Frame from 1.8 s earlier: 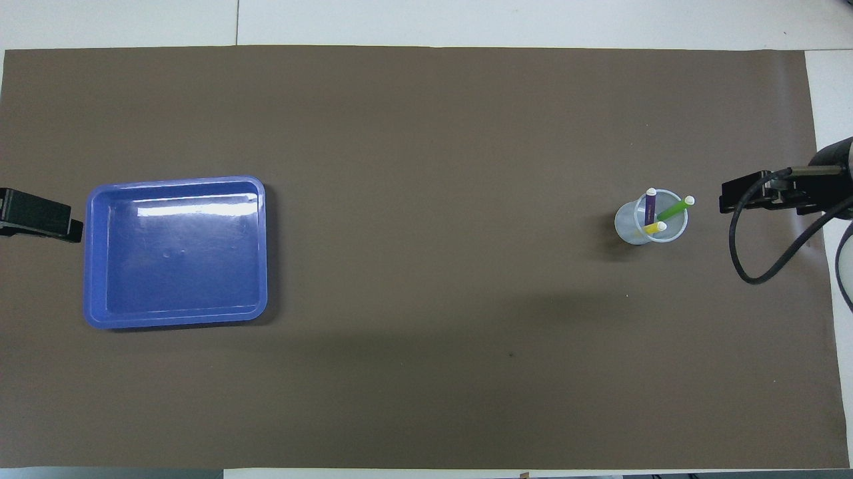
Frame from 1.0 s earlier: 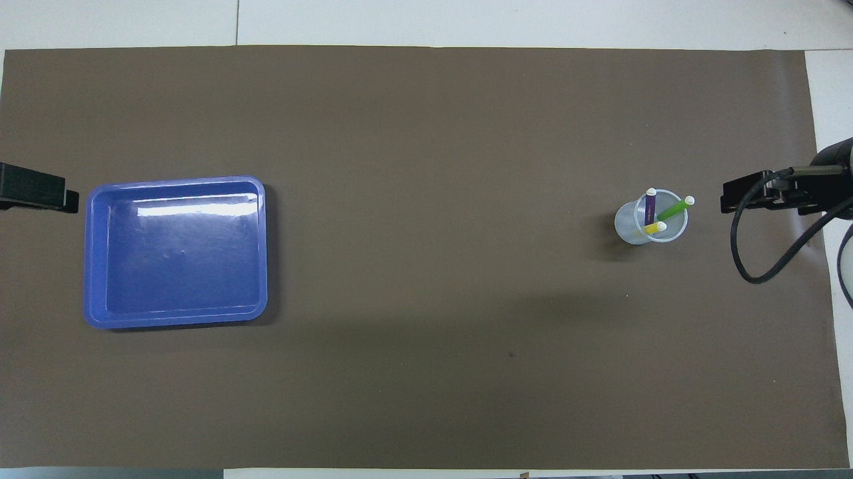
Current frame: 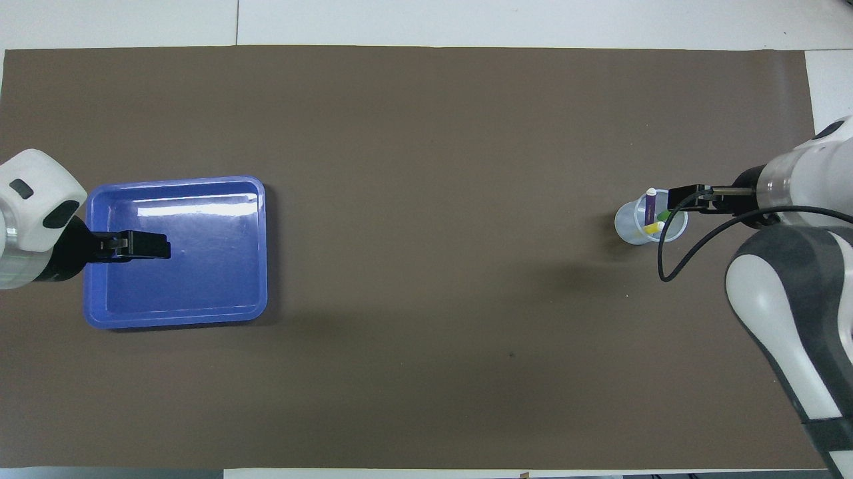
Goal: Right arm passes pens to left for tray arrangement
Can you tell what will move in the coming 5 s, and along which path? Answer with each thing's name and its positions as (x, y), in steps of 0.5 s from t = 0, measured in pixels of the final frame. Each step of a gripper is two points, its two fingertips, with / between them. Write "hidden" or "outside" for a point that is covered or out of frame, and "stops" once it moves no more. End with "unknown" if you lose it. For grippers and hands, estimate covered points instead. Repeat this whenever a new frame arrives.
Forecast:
yellow pen: (650, 230) (650, 230) hidden hidden (649, 214) (623, 202) (520, 192) (411, 186) (358, 196) (342, 203) (343, 204)
robot's left gripper: (162, 249)/(99, 254) (194, 243)/(141, 257) (194, 243)/(141, 257) (194, 242)/(141, 258) (212, 243)/(159, 261) (252, 237)/(204, 268) (278, 195)/(257, 259) (271, 170)/(278, 249) (290, 166)/(299, 248) (320, 177)/(325, 258) (317, 172)/(328, 249)
robot's right gripper: (737, 208)/(677, 203) (681, 218)/(634, 211) (665, 221)/(642, 217) (658, 223)/(649, 222) (673, 211)/(662, 210) (659, 196)/(649, 193) (567, 179)/(561, 171) (437, 190)/(431, 179) (379, 200)/(372, 187) (373, 206)/(366, 194) (373, 206)/(366, 194)

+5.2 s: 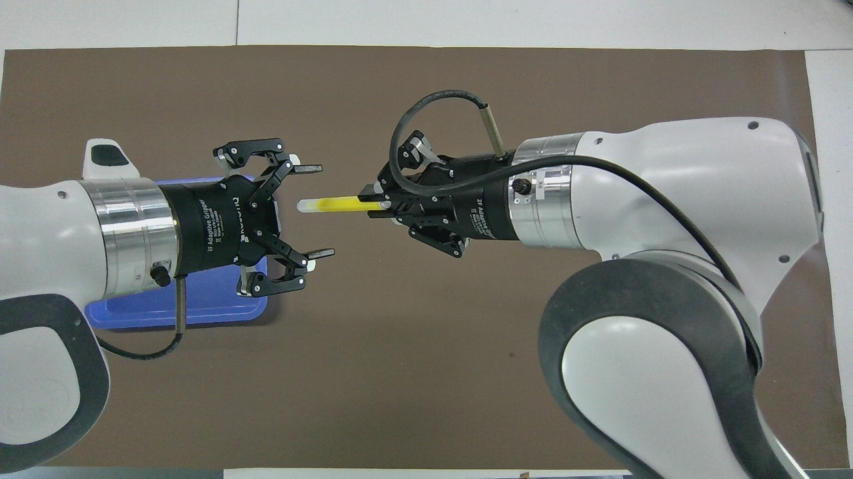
yellow pen: (344, 205) (345, 205) (345, 205) (345, 205) (345, 204) (343, 202) (299, 194) (259, 209) (227, 232) (206, 251) (213, 257)
robot's left gripper: (314, 170)/(326, 245) (319, 163)/(333, 235) (328, 171)/(338, 226) (331, 177)/(339, 220) (336, 193)/(339, 207) (334, 191)/(337, 205) (292, 173)/(295, 187) (224, 206)/(218, 215) (206, 231)/(197, 233) (214, 230)/(206, 231) (221, 244)/(212, 245)
robot's right gripper: (375, 207)/(368, 195) (375, 207)/(368, 196) (375, 208)/(368, 196) (375, 208)/(368, 196) (376, 205)/(368, 194) (395, 219)/(371, 186) (507, 225)/(458, 179) (625, 227)/(564, 207) (655, 217)/(602, 212) (665, 218)/(621, 216) (663, 219)/(630, 218)

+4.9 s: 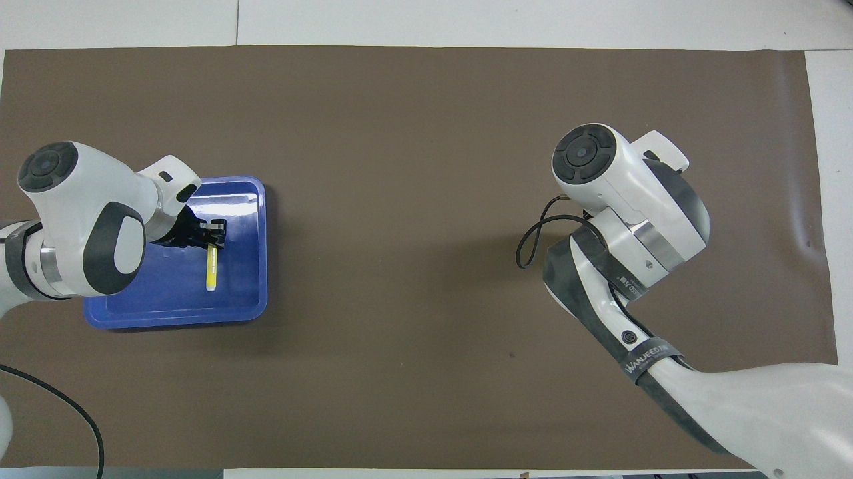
purple pen: hidden hidden hidden hidden (586, 218) (511, 208) (415, 199) (344, 208) (336, 210) stops
robot's left gripper: (220, 242)/(211, 243) (225, 243)/(203, 246) (231, 239)/(187, 245) (211, 220)/(162, 229) (196, 182)/(149, 221) (201, 156)/(178, 226) (258, 139)/(267, 219) (301, 164)/(322, 248) (311, 196)/(332, 274) (307, 181)/(332, 256) (313, 173)/(335, 241)
robot's right gripper: (664, 219)/(630, 217) (652, 218)/(641, 218) (653, 216)/(643, 215) (660, 208)/(648, 207) (617, 217)/(605, 212) (544, 203)/(536, 194) (443, 196)/(437, 182) (376, 210)/(371, 195) (371, 213)/(366, 198) stops

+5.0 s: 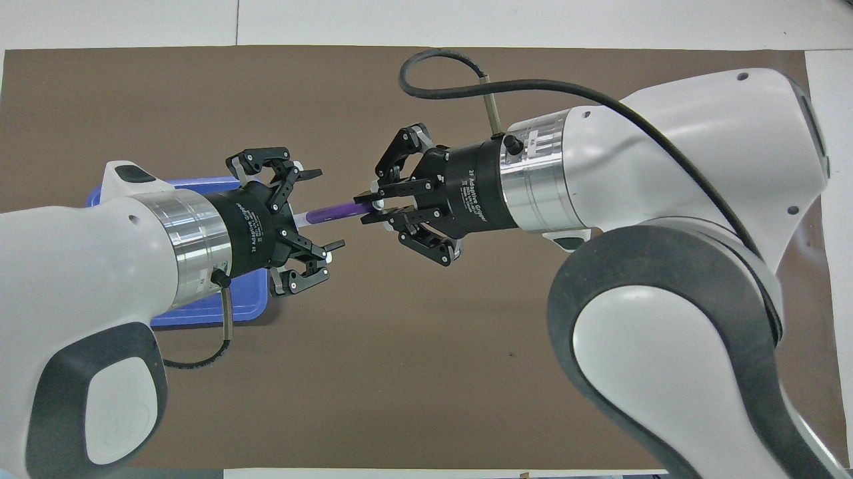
purple pen: (336, 212) (336, 212) (337, 208) (336, 204) (300, 191) (226, 195) (163, 226) (153, 255) (161, 261) (169, 264) (175, 265)
robot's left gripper: (314, 174)/(335, 239) (321, 182)/(335, 225) (329, 200)/(334, 214) (329, 199)/(333, 213) (289, 175)/(293, 189) (214, 178)/(214, 191) (157, 208)/(152, 217) (155, 238)/(147, 241) (171, 252)/(162, 254) (176, 257)/(167, 258) (188, 253)/(146, 260)
robot's right gripper: (369, 215)/(364, 200) (369, 215)/(363, 200) (369, 209)/(364, 195) (375, 210)/(368, 192) (447, 230)/(414, 174) (577, 233)/(533, 200) (675, 222)/(623, 215) (686, 215)/(640, 217) (682, 208)/(638, 211) (667, 204)/(653, 206) (669, 200)/(658, 200)

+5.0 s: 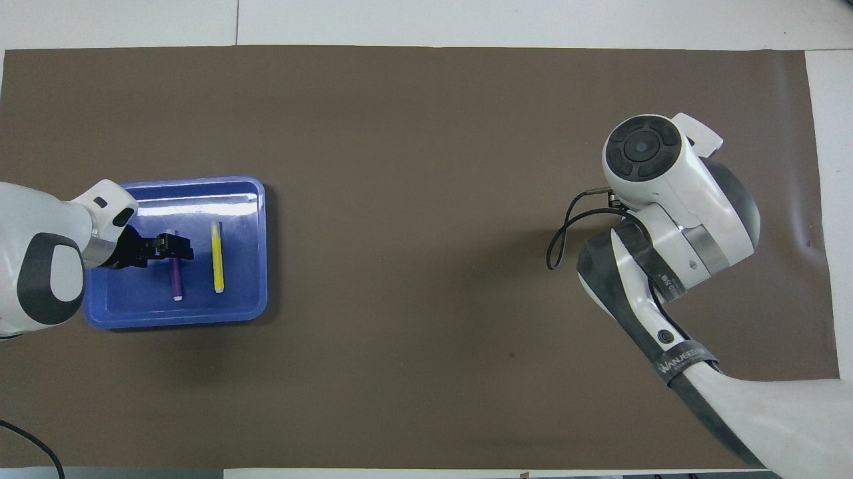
green pen: hidden hidden hidden (457, 187) (369, 175) (320, 175) stops
robot's left gripper: (187, 253)/(147, 260) (179, 247)/(134, 256) (172, 212)/(124, 238) (183, 180)/(152, 239) (206, 150)/(217, 226) (245, 151)/(268, 227) (282, 147)/(306, 223) (288, 142)/(314, 214) (303, 150)/(326, 215) (316, 172)/(321, 186) (314, 168)/(319, 182)
robot's right gripper: (668, 201)/(657, 202) (685, 189)/(672, 189) (604, 192)/(592, 189) (476, 170)/(468, 160) (391, 168)/(386, 155) (359, 174)/(354, 160) (358, 173)/(353, 159) (358, 173)/(354, 159) (359, 173)/(354, 159) (360, 173)/(355, 159) (370, 180)/(359, 150)

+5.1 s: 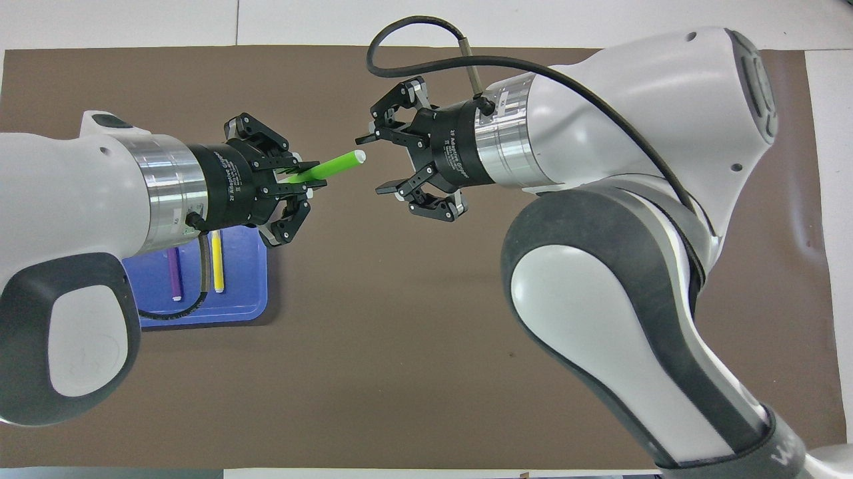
green pen: (317, 172) (266, 173) (200, 208) (153, 252) (134, 258) stops
robot's left gripper: (313, 167)/(318, 181) (279, 162)/(282, 176) (199, 198)/(196, 210) (151, 244)/(143, 250) (139, 249)/(130, 252) (135, 250)/(126, 252) (147, 248)/(113, 252) (150, 246)/(104, 252) (149, 237)/(102, 243) (166, 218)/(116, 220) (187, 218)/(134, 217)
robot's right gripper: (383, 184)/(366, 142) (519, 198)/(468, 159) (697, 171)/(634, 166) (790, 175)/(714, 173) (803, 192)/(724, 192) (797, 210)/(717, 212) stops

